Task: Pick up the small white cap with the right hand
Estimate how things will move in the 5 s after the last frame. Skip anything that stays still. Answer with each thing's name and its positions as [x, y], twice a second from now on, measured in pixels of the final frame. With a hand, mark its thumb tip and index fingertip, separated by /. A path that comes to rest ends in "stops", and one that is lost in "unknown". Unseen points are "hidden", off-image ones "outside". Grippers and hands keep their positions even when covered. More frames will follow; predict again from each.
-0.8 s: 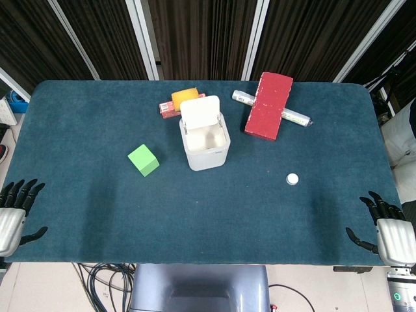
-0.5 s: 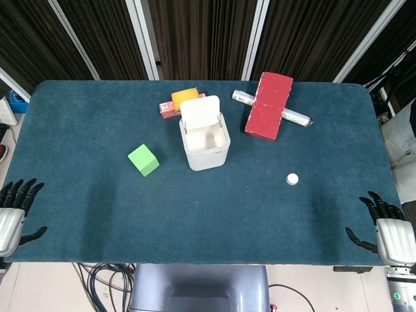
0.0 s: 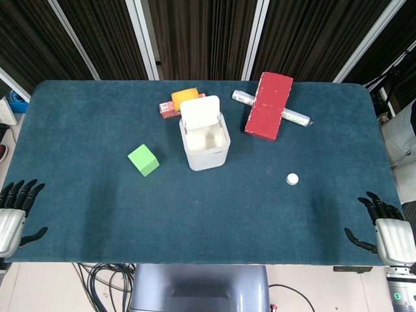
small white cap: [292, 179] [292, 179] [292, 179] [292, 179] [292, 179] [292, 178] [290, 175] [287, 157] [263, 135] [232, 129] [218, 135]
right robot hand: [345, 229]/[358, 198] [331, 213]/[339, 183] [313, 194]/[318, 167] [295, 184]/[300, 163] [290, 184]/[297, 169] [287, 182]/[296, 171] [285, 180]/[294, 169] [283, 162]/[292, 150] [260, 140]/[268, 128] [228, 134]/[236, 122] [214, 141]/[219, 124]

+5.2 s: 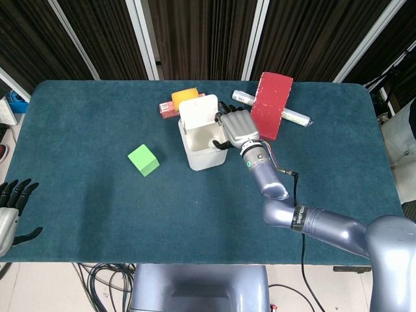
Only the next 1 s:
right robot hand: [213, 141]/[216, 120] [218, 138]/[221, 116] [283, 147]/[289, 122]

